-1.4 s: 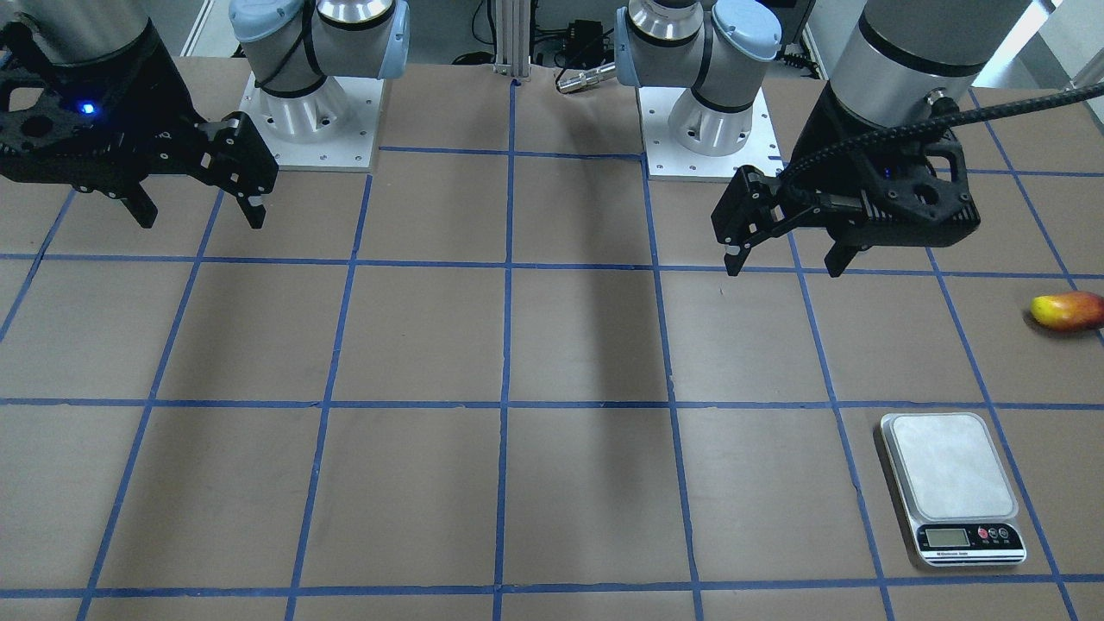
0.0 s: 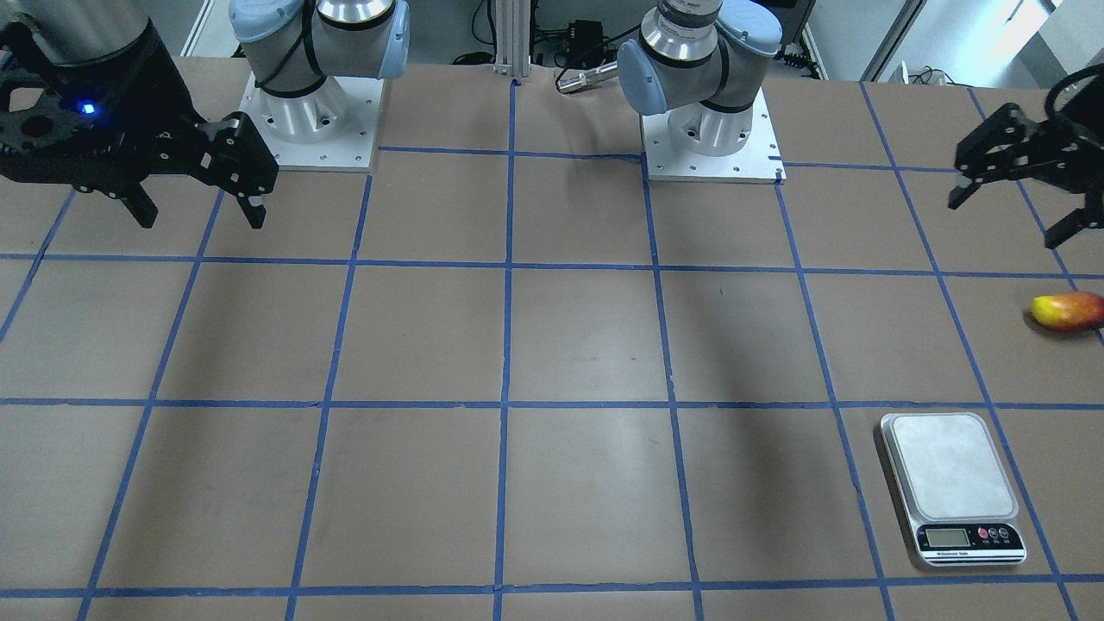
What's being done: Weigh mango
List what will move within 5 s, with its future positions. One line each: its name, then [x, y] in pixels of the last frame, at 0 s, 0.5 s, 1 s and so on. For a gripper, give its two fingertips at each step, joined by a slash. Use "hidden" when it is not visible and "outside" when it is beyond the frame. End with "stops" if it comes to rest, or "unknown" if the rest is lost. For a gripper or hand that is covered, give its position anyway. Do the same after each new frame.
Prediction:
red-yellow mango: [1070, 310] [1070, 310] [1069, 311] [1069, 311] [1068, 312] [1068, 312] [1069, 313] [1070, 314] [1078, 316] [1090, 352] [1102, 388]
robot's left gripper: [1042, 240]/[954, 204] outside outside outside/[1098, 277] outside/[1084, 288] [1094, 342]/[1073, 295] [1086, 344]/[1065, 297] [1080, 342]/[1063, 302] [1087, 337]/[1073, 304] outside outside

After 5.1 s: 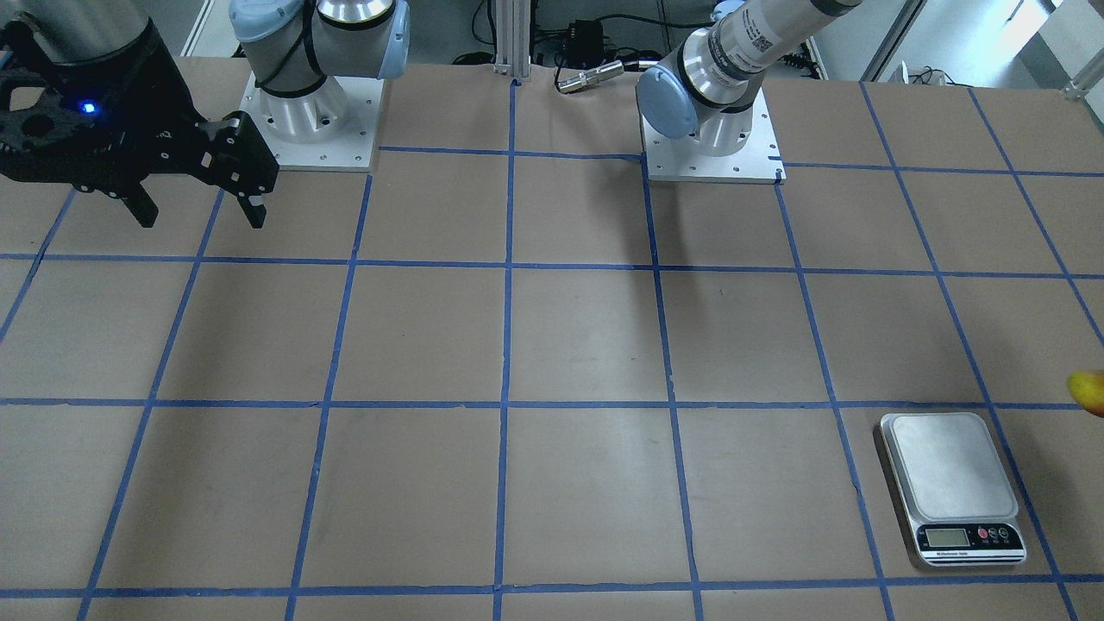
red-yellow mango: [1102, 393] [1031, 448] [1004, 459] [984, 463] [971, 466] stops
robot's left gripper: outside [1053, 478]/[1024, 431] [996, 485]/[972, 440] [986, 488]/[963, 442] [980, 492]/[957, 446] [1008, 496]/[971, 432] [1061, 412]/[1007, 347] [1051, 268]/[985, 209] [974, 210]/[898, 170] [841, 198]/[760, 179] [793, 191]/[712, 188]

